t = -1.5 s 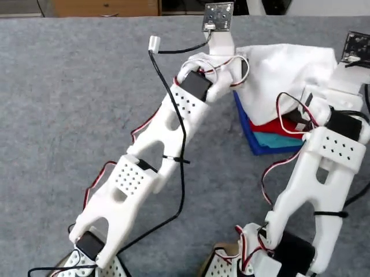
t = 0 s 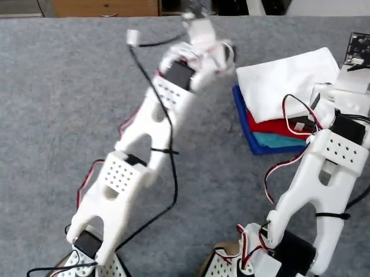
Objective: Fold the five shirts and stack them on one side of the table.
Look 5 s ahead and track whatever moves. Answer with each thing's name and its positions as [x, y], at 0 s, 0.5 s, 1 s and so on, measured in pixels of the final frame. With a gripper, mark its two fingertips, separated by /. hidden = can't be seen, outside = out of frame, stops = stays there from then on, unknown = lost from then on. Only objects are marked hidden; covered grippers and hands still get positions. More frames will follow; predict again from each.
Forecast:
left gripper: [214, 61]/[228, 63] [142, 53]/[154, 55] [73, 76]/[84, 75] [47, 132]/[57, 130] [58, 164]/[66, 162] [68, 189]/[74, 188] [69, 193]/[75, 192] stops
right gripper: [325, 93]/[340, 99] [274, 103]/[286, 104] [239, 121]/[248, 120] [229, 143]/[236, 142] [225, 168]/[232, 166] [224, 187]/[229, 185] stops

